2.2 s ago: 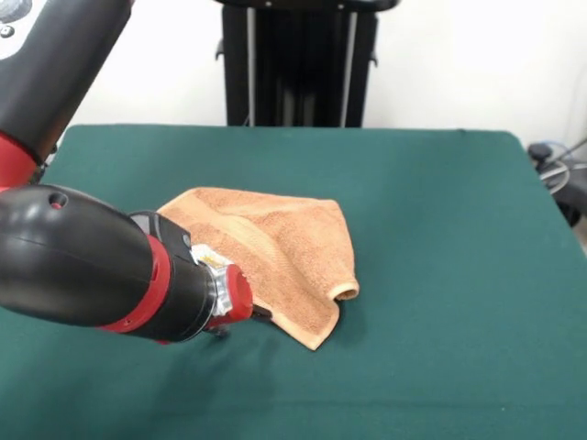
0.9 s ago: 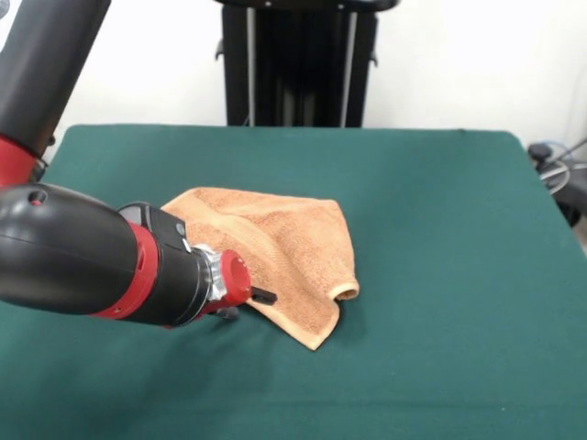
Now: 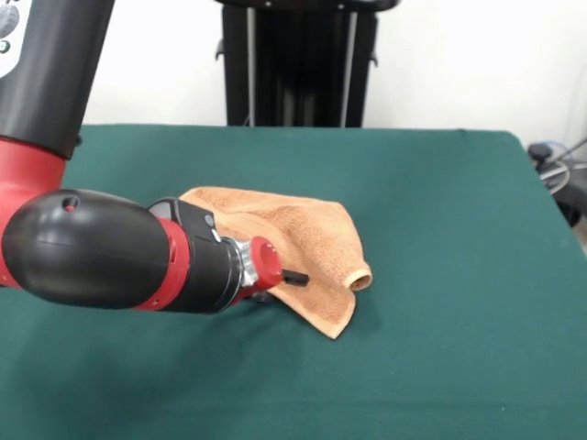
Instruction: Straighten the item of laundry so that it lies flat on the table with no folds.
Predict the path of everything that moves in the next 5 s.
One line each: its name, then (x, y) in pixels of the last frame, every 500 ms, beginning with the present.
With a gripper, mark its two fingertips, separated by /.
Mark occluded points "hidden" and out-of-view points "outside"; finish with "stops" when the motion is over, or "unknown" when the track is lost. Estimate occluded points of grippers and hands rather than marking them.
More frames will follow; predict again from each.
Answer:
orange towel: (273, 248) (275, 247) (278, 247) (280, 247) (282, 247) (283, 247) (283, 247) (283, 246) (284, 245) (286, 242) (288, 237)
gripper: (292, 288)/(266, 300) (307, 282)/(282, 296) (317, 277)/(291, 291) (332, 272)/(305, 286) (337, 272)/(309, 287) (341, 275)/(313, 290) (351, 284)/(323, 299) (358, 287)/(329, 302) (358, 286)/(330, 301) (365, 276)/(336, 292) (375, 258)/(346, 274)

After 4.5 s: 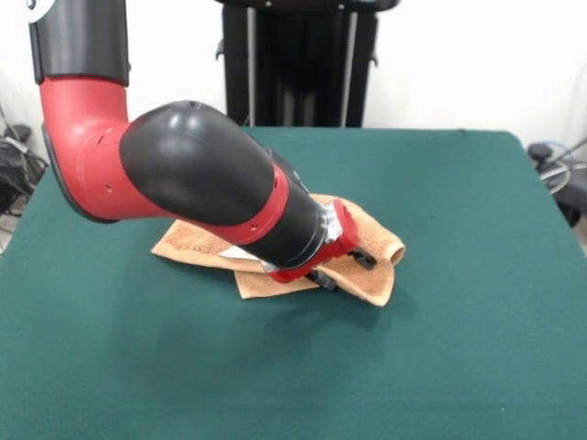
orange towel: (286, 242) (289, 237) (291, 236) (294, 236) (297, 235) (301, 235) (304, 241) (302, 246) (294, 248) (284, 247) (275, 245)
gripper: (369, 268)/(340, 284) (380, 253)/(351, 269) (384, 251)/(357, 267) (370, 265)/(370, 265) (374, 265)/(374, 265) (390, 254)/(390, 254) (385, 273)/(385, 273) (371, 301)/(371, 301) (354, 309)/(354, 309) (310, 295)/(310, 295) (279, 297)/(279, 297)

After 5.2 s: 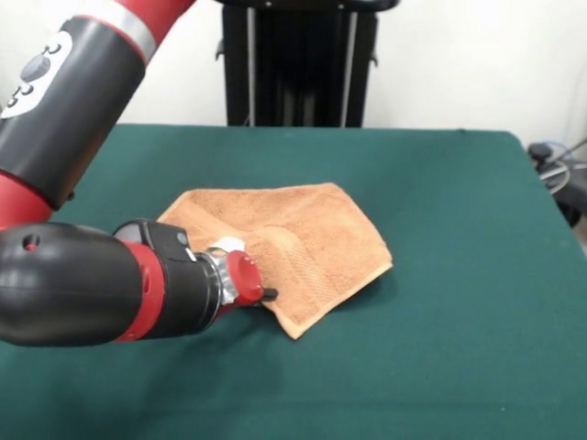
orange towel: (272, 245) (271, 240) (271, 242) (272, 248) (275, 254) (276, 259) (275, 265) (274, 270) stops
gripper: (259, 292)/(259, 292) (261, 294)/(261, 294) (280, 318)/(280, 318) (299, 329)/(299, 329) (301, 335)/(301, 335) (308, 348)/(308, 348) (308, 358)/(308, 358) stops

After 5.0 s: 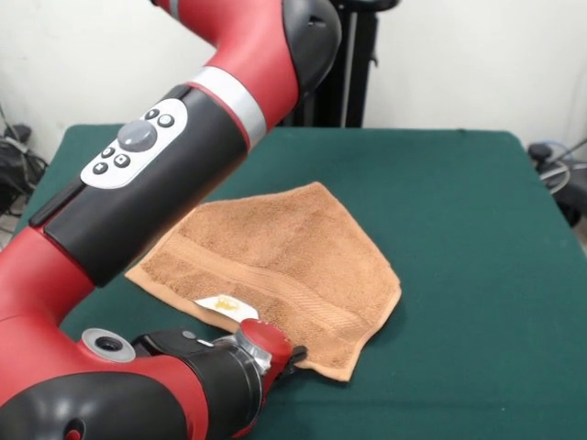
orange towel: (274, 270) (274, 270) (273, 271) (273, 271) (273, 271) (271, 274) (268, 280) (268, 283) (269, 281) stops
gripper: (307, 359)/(307, 359) (307, 359)/(307, 359) (306, 359)/(306, 359) (303, 364)/(303, 364) (295, 368)/(295, 368) (291, 368)/(291, 368) (295, 353)/(295, 353) (291, 333)/(291, 333) (298, 330)/(298, 330) (294, 334)/(294, 334) (293, 327)/(293, 327)

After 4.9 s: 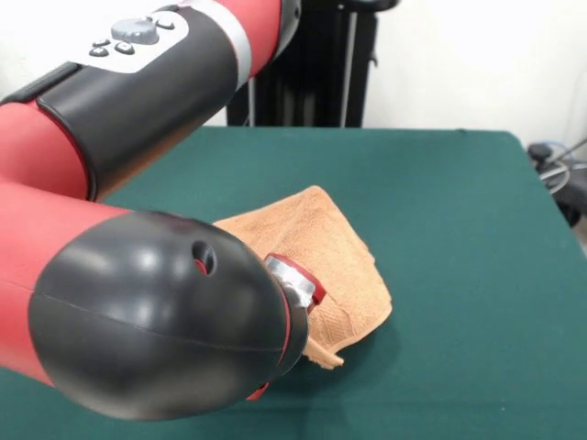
orange towel: (271, 277) (269, 278) (266, 275) (270, 276) (276, 284) (287, 293) (297, 295) stops
gripper: (298, 330)/(298, 330) (294, 334)/(294, 334) (293, 327)/(293, 327) (298, 327)/(298, 327) (309, 339)/(309, 339) (329, 375)/(329, 375) (364, 378)/(364, 378) (366, 378)/(366, 378) (367, 378)/(367, 378) (373, 378)/(373, 378) (373, 378)/(373, 378)

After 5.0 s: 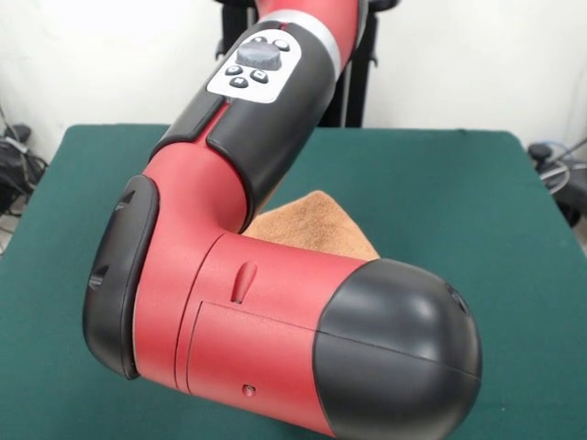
orange towel: (299, 295) (302, 294) (311, 295) (318, 296) stops
gripper: (373, 378)/(373, 378) (379, 376)/(379, 376) (399, 371)/(399, 371) (423, 363)/(423, 363) (422, 361)/(422, 361) (418, 360)/(418, 360) (426, 354)/(416, 364) (440, 344)/(411, 373) (438, 336)/(407, 366) (418, 302)/(384, 331) (412, 281)/(376, 309)

